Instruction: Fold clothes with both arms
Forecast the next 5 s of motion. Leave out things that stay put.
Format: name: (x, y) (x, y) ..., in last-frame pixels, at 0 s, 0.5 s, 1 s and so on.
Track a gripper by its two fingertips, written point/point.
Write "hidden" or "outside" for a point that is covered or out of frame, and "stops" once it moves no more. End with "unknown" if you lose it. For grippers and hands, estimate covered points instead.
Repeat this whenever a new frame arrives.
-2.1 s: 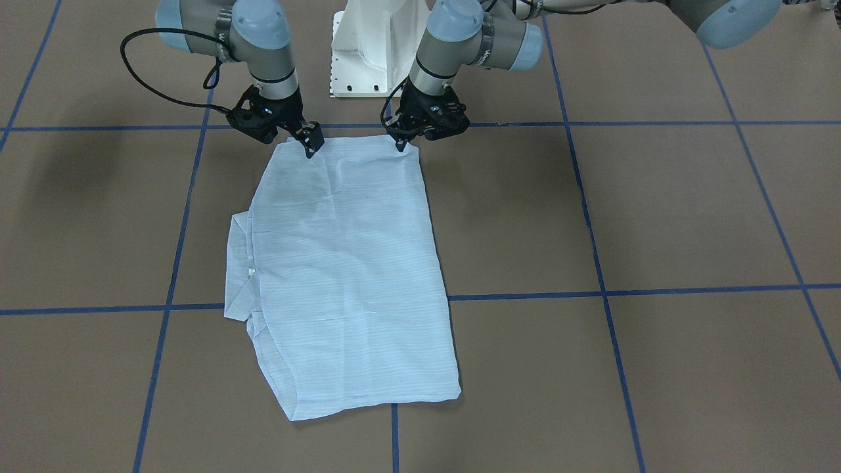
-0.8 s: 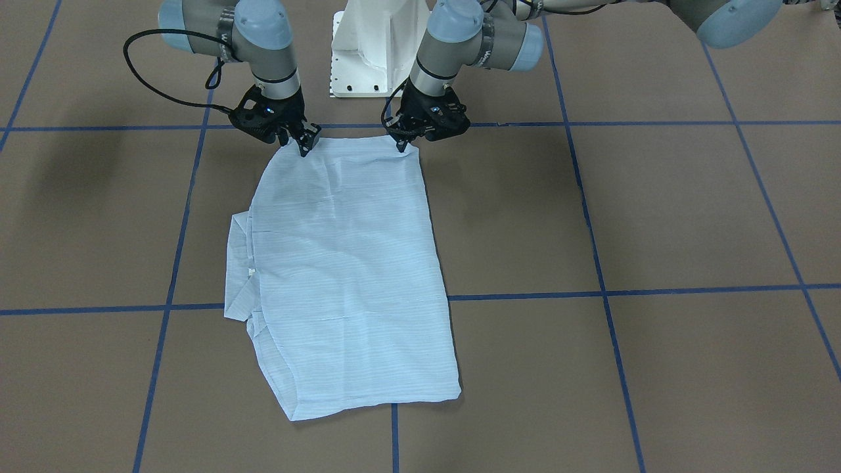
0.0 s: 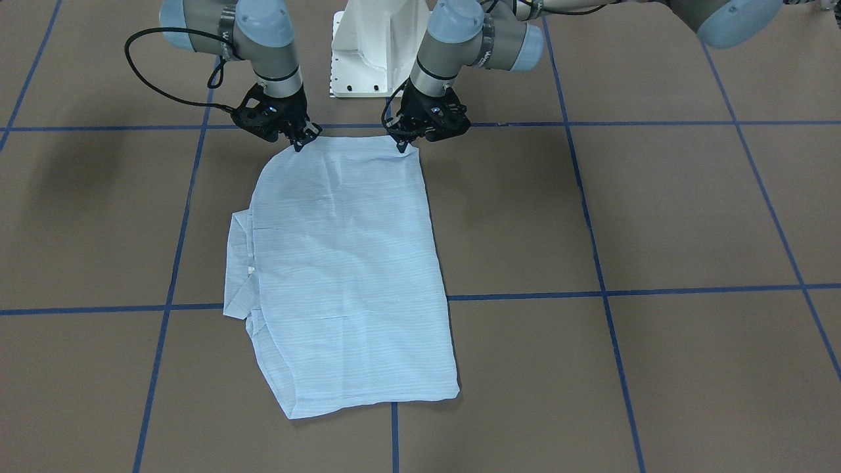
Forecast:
light blue shirt: (344, 275) (344, 273) (346, 247) (348, 216) (349, 186) (349, 199) (348, 219) (349, 230) (350, 234) (350, 239) (351, 241)
robot's left gripper: (400, 151)/(400, 151) (398, 146)/(397, 146) (399, 118)/(398, 118) (402, 79)/(402, 79) (410, 51)/(409, 52) (418, 90)/(417, 90) (416, 152)/(416, 152) (417, 203)/(416, 203) (416, 224)/(416, 225) (420, 247)/(419, 247) (425, 259)/(424, 259)
robot's right gripper: (299, 149)/(298, 148) (303, 145)/(302, 145) (304, 133)/(304, 132) (316, 85)/(315, 85) (318, 53)/(317, 53) (304, 97)/(303, 97) (301, 152)/(300, 152) (303, 202)/(302, 201) (301, 235)/(300, 234) (310, 264)/(309, 264) (307, 280)/(306, 279)

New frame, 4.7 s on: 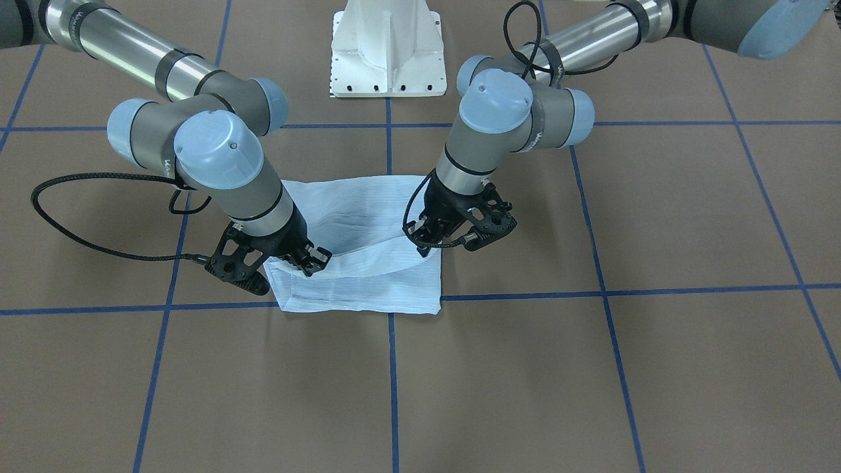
robot's left gripper: (423, 255)/(422, 255) (426, 260)/(425, 260) (446, 268)/(429, 277) (495, 285)/(458, 306) (591, 278)/(544, 288) (757, 278)/(695, 277) outside/(827, 230) outside outside outside outside
robot's right gripper: (311, 273)/(309, 272) (306, 282)/(304, 281) (314, 292)/(287, 280) (294, 309)/(249, 292) (131, 342)/(74, 336) outside outside outside outside stops

